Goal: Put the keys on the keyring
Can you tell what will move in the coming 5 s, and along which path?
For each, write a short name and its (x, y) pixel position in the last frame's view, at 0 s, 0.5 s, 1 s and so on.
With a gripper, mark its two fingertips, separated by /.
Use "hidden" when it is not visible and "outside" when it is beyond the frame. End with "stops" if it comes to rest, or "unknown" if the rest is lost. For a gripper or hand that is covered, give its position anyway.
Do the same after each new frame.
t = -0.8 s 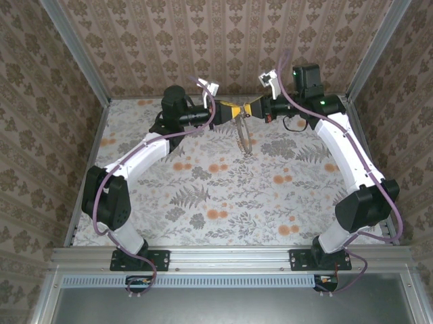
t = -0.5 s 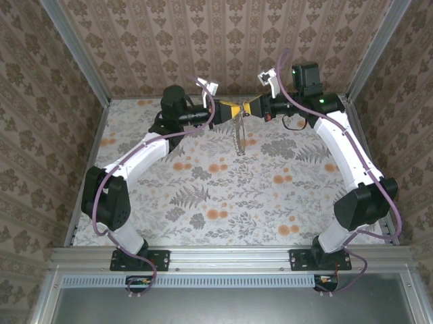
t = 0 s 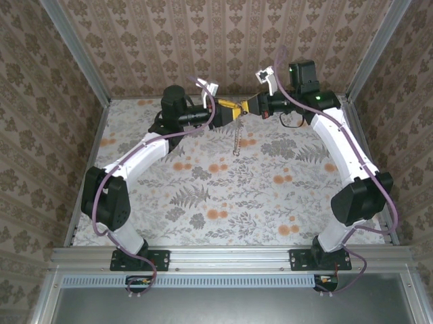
large oval metal keyring: (237, 135) (235, 127) (229, 120) (227, 125) (221, 130) (211, 134) (206, 144) stops
black-headed key: (244, 111) (238, 111) (228, 106) (221, 114) (213, 131) (201, 141) (195, 154) (193, 156) (191, 159) stops
robot's left gripper: (237, 107)/(240, 111) (210, 98)/(215, 102) (195, 97)/(202, 101) (193, 101)/(200, 104) (194, 104)/(201, 107) (197, 107)/(204, 110) (199, 108)/(206, 111) (199, 107)/(207, 110) (167, 105)/(184, 106) (133, 128)/(159, 128) (127, 159)/(151, 158)
robot's right gripper: (243, 105)/(244, 105) (238, 107)/(238, 107) (225, 95)/(225, 95) (221, 111)/(221, 111) (210, 129)/(211, 129) (200, 136)/(200, 136) (192, 150)/(195, 151) (186, 157)/(193, 158) (228, 138)/(240, 142) (279, 127)/(300, 134) (292, 136)/(316, 140)

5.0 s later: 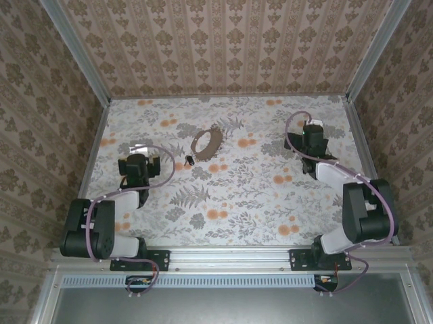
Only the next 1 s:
robot's right gripper: (292, 136)/(316, 140) (291, 157)/(314, 157) (290, 150)/(313, 151)

